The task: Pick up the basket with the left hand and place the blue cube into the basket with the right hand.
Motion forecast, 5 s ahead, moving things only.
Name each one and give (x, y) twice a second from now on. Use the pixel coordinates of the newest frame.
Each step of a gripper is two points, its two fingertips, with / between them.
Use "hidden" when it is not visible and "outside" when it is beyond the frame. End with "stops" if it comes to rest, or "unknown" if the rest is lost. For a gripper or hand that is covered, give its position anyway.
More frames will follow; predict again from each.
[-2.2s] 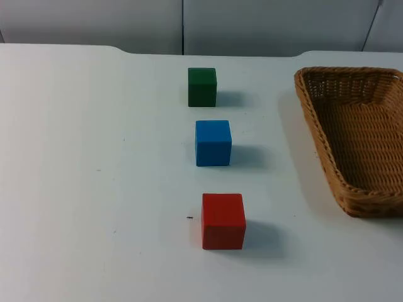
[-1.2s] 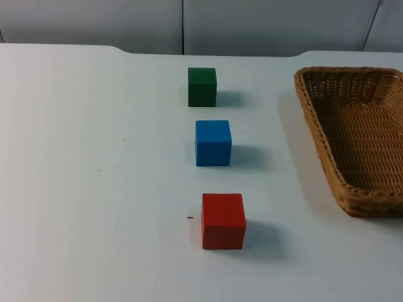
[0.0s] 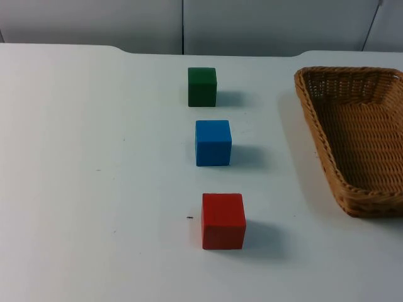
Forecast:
wicker basket: (365, 138) (365, 138) (365, 138) (365, 138) (365, 138) (365, 138) (365, 138) (365, 138) (365, 138) (369, 142) (373, 146)
robot's left gripper: outside outside outside (183, 37)/(236, 16) (249, 70)/(303, 55) (269, 114)/(323, 105) (268, 142)/(320, 133) (286, 161)/(340, 155) (300, 160)/(356, 154) (309, 161)/(339, 157) (328, 152)/(336, 150)

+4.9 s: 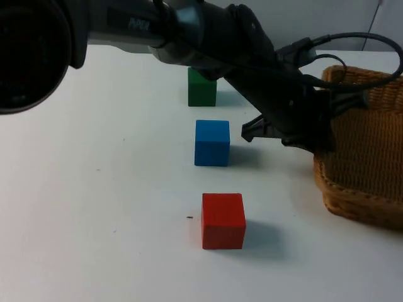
wicker basket: (373, 146) (375, 148) (343, 38) (200, 63) (57, 88) (50, 132) (35, 109) (38, 104) stops
blue cube: (212, 143) (212, 143) (212, 143) (212, 143) (212, 143) (212, 143) (212, 143) (212, 143) (212, 143) (212, 143) (212, 134)
robot's left gripper: (327, 152)/(336, 150) (329, 144)/(338, 141) (279, 29)/(287, 25) (125, 41)/(132, 35) outside outside outside stops
robot's right gripper: outside outside outside outside outside outside outside (288, 3)/(348, 17) (196, 102)/(254, 113) (195, 113)/(249, 123) (192, 141)/(244, 144)

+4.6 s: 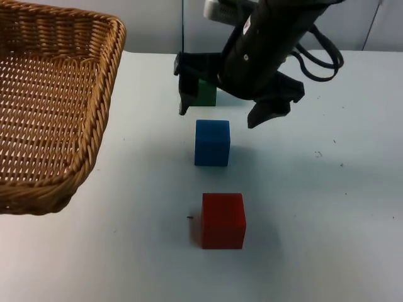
wicker basket: (38, 106) (38, 105) (38, 105) (38, 105) (38, 104) (38, 103) (38, 103) (38, 103) (38, 99) (37, 89) (42, 105)
blue cube: (212, 143) (212, 131) (213, 120) (213, 108) hidden (33, 1) (28, 38) (23, 74) (22, 70) (23, 61) (33, 81)
robot's right gripper: (191, 115)/(244, 125) (192, 144)/(243, 148) (199, 148)/(229, 149) (197, 120)/(226, 123) outside outside outside/(37, 54) outside/(45, 63) outside outside outside

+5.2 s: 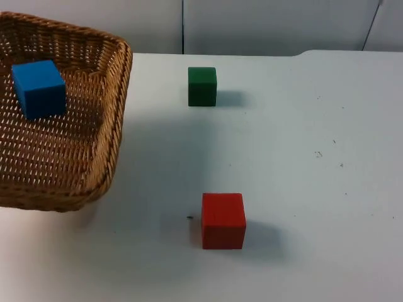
wicker basket: (45, 112) (54, 140) (51, 147) stops
blue cube: (39, 90) (51, 121) (49, 127) stops
robot's right gripper: outside outside outside outside outside outside (208, 4)/outside outside outside outside outside

